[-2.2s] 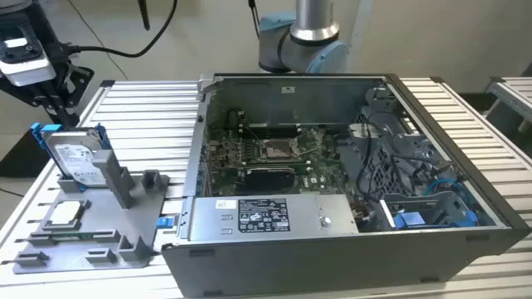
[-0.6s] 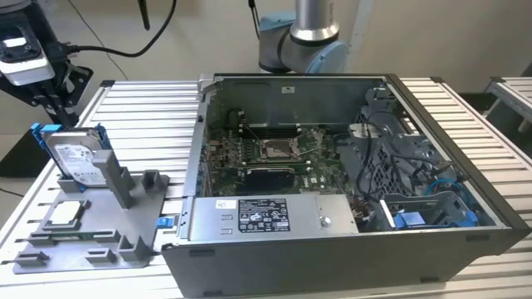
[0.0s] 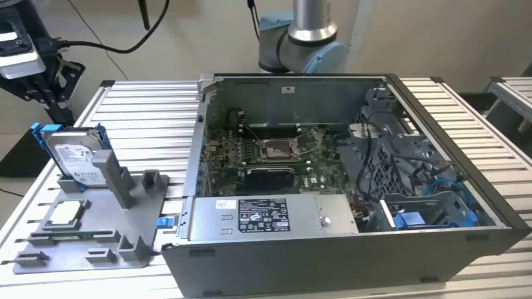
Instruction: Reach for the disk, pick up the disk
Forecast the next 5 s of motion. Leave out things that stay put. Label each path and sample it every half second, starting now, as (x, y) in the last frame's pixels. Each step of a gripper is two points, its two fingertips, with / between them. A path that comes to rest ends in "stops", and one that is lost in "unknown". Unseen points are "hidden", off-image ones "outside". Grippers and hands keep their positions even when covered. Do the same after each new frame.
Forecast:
gripper: (64, 119)/(64, 119) (52, 118)/(52, 118) (51, 114)/(51, 114) stops

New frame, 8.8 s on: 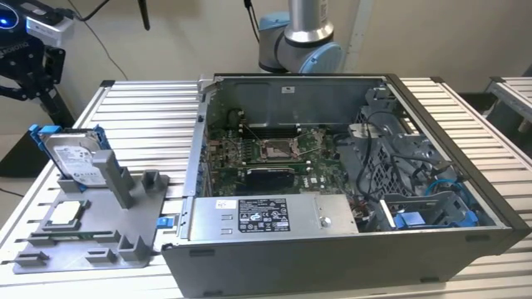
gripper: (51, 112)/(51, 112) (51, 112)/(51, 112) (50, 113)/(50, 113) (47, 115)/(47, 115) (46, 115)/(46, 115) (46, 117)/(46, 117) (45, 119)/(45, 119) (44, 120)/(44, 120) (44, 120)/(44, 120) (55, 100)/(23, 131) (55, 100)/(23, 131)

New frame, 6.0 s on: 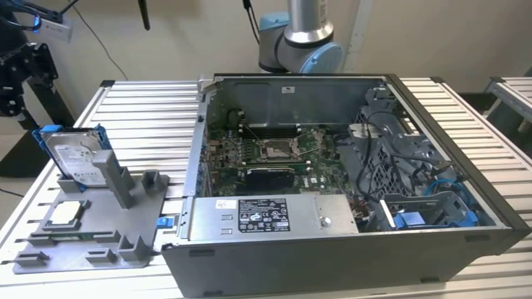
gripper: (55, 100)/(24, 131) (57, 102)/(26, 133) (60, 106)/(30, 138) (62, 110)/(34, 142) (64, 114)/(37, 146) (67, 117)/(41, 149) (69, 120)/(45, 151) (72, 124)/(48, 155) (74, 128)/(51, 159) (76, 131)/(54, 162) (79, 134)/(58, 166)

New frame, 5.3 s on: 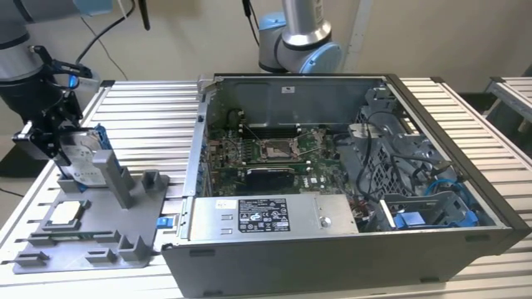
gripper: (80, 136)/(59, 168) (81, 137)/(60, 168) (74, 156)/(74, 156) (74, 156)/(74, 156) (74, 157)/(74, 157) (74, 157)/(74, 157) (74, 157)/(74, 157) (74, 157)/(74, 157) (73, 159)/(73, 159) (72, 158)/(72, 158) (70, 155)/(70, 155)

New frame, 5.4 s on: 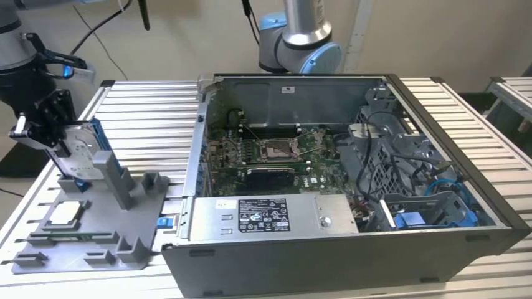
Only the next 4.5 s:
hard disk in blue caddy: (76, 151) (73, 146) (70, 141) (67, 135) (65, 130) (63, 125) (61, 121) (59, 116) (57, 113) (55, 110)
gripper: (68, 152)/(68, 152) (64, 147)/(64, 147) (60, 141)/(60, 141) (57, 135)/(57, 135) (54, 130)/(54, 130) (50, 125)/(50, 125) (47, 120)/(47, 120) (45, 116)/(45, 116) (42, 113)/(42, 113) (40, 109)/(40, 109)

